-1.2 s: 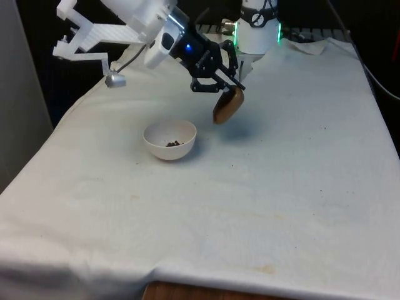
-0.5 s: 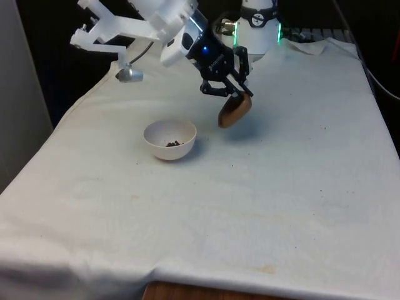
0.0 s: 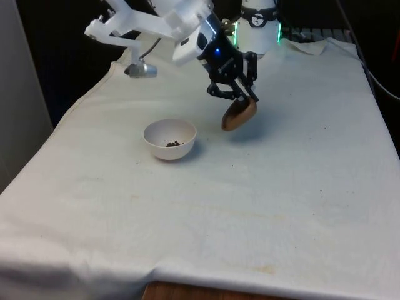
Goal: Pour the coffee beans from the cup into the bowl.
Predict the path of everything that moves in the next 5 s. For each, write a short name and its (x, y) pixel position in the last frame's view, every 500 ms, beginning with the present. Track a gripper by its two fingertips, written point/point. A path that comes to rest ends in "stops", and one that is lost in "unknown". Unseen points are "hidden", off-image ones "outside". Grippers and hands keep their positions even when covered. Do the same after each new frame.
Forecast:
brown wooden cup: (239, 114) (242, 116) (245, 118) (248, 121) (248, 121) (248, 122) (249, 122) (251, 122) (251, 130) stops
robot gripper: (249, 105)/(258, 101) (252, 108)/(261, 104) (255, 112)/(264, 108) (258, 115)/(267, 111) (259, 117)/(267, 113) (259, 119)/(267, 115) (260, 120)/(267, 117) (262, 122)/(269, 118) (261, 129)/(268, 125) (252, 128)/(276, 121) (247, 117)/(278, 109)

